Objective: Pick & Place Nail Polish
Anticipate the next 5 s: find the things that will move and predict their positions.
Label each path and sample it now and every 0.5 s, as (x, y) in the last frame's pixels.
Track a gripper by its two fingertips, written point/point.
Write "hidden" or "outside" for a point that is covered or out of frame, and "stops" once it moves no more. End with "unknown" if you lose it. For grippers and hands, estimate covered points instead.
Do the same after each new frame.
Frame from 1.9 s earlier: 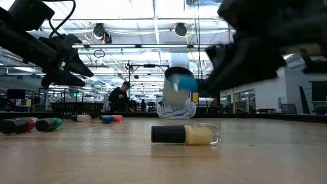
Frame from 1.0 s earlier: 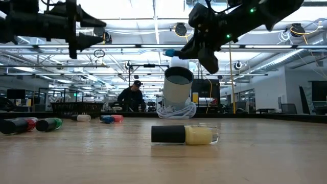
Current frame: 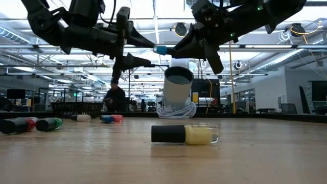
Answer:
light blue nail polish bottle: (166, 51) (166, 45) (167, 40) hidden (169, 66) (167, 57) (166, 51) stops
robot's left gripper: (152, 62)/(155, 47) (158, 57)/(161, 42) (158, 57)/(161, 42) (158, 57)/(161, 42) (158, 57)/(161, 42) (157, 58)/(161, 42) (157, 55)/(161, 39) (158, 53)/(161, 37) (161, 51)/(166, 34) (162, 54)/(167, 38) (162, 55)/(168, 40)
robot's right gripper: (173, 56)/(173, 53) (176, 61)/(175, 58) (177, 35)/(174, 35) outside (191, 41)/(187, 42) (173, 63)/(173, 61) (173, 57)/(173, 55) stops

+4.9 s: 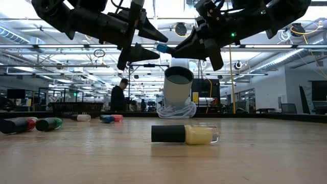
light blue nail polish bottle: (166, 50) (167, 52) (167, 52) (166, 51) (157, 52) (116, 64) (91, 81) (84, 92) hidden hidden hidden
robot's left gripper: (161, 55)/(167, 40) (166, 60)/(172, 45) (168, 55)/(173, 41) (170, 51)/(171, 47) (164, 50)/(165, 47) (113, 68)/(115, 67) (95, 83)/(97, 83) (82, 94)/(84, 94) (76, 101)/(87, 103) (81, 99)/(95, 102) (119, 79)/(130, 75)
robot's right gripper: (173, 55)/(173, 53) (173, 57)/(173, 55) (173, 57)/(173, 55) (173, 57)/(173, 55) (174, 57)/(175, 51) (182, 46)/(182, 41) (181, 47)/(182, 43) (181, 48)/(182, 44) (181, 48)/(182, 44) (181, 46)/(181, 45) (227, 84)/(209, 86)

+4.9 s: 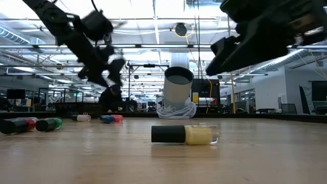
yellow nail polish bottle: (185, 134) (185, 134) (185, 134) (185, 134) (187, 104) (186, 65) (173, 70) (160, 76) hidden hidden (161, 74)
robot's left gripper: (112, 87)/(123, 85) (136, 53)/(143, 47) (137, 29)/(139, 18) (129, 21)/(129, 6) (128, 26)/(129, 9) (130, 26)/(131, 8) (134, 35)/(140, 22) (131, 46)/(140, 42) (133, 51)/(141, 48) (131, 61)/(138, 57) (132, 66)/(140, 57)
robot's right gripper: (220, 71)/(206, 75) (209, 84)/(198, 87) (200, 126)/(182, 124) (198, 168)/(190, 156) (206, 157)/(198, 149) (182, 63)/(182, 58) (176, 75)/(176, 70) (161, 61)/(156, 64) outside outside (163, 79)/(160, 74)

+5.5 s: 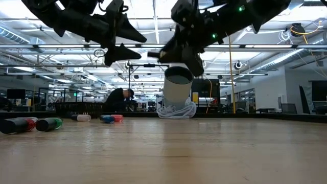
yellow nail polish bottle: (159, 55) (157, 48) (157, 48) (158, 51) (134, 61) (106, 77) (89, 90) (81, 91) (75, 91) (72, 95) hidden
robot's left gripper: (142, 56)/(146, 42) (156, 51)/(158, 33) (172, 58)/(175, 40) (172, 55)/(173, 50) (148, 68)/(149, 67) (108, 81)/(110, 81) (95, 97)/(97, 97) (77, 97)/(79, 97) (77, 95)/(81, 95) (76, 96)/(81, 95) (71, 97)/(84, 96)
robot's right gripper: (159, 60)/(160, 55) (157, 53)/(158, 47) (157, 53)/(158, 47) (158, 55)/(159, 49) (164, 60)/(167, 51) (179, 28)/(175, 30) (208, 16)/(206, 19) stops

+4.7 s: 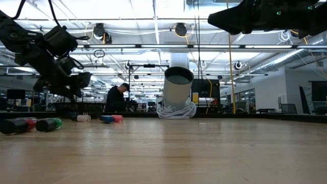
robot's right gripper: (209, 16)/(207, 20) (209, 16)/(207, 20) (161, 48)/(162, 50) (112, 100)/(118, 99) (111, 110)/(117, 109) (111, 107)/(117, 106) (108, 115)/(116, 114) (106, 126)/(112, 123) (114, 123)/(119, 121) (122, 129)/(126, 126) (125, 131)/(128, 129)

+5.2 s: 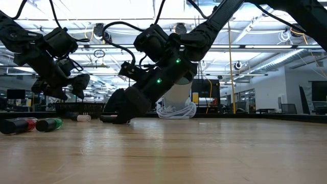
dark blue nail polish bottle: (112, 120) (126, 102) (138, 92) (164, 47) (191, 22) (190, 23) (189, 23) (189, 18) (188, 16) stops
robot's left gripper: (69, 98)/(84, 97) (78, 100)/(91, 97) (106, 85)/(112, 76) (107, 82)/(113, 72) (112, 73)/(116, 61) (117, 52)/(116, 45) (153, 59)/(155, 60) (176, 19)/(177, 9) (189, 11)/(193, 1) (193, 10)/outside (194, 8)/(196, 3)
robot's right gripper: (125, 131)/(128, 129) (134, 105)/(135, 101) (143, 94)/(143, 88) (156, 64)/(156, 65) (194, 19)/(189, 25) (190, 23)/(187, 29) (189, 26)/(186, 30) (188, 19)/(185, 23) (187, 12)/(184, 16) (186, 15)/(184, 19) (186, 16)/(184, 20)

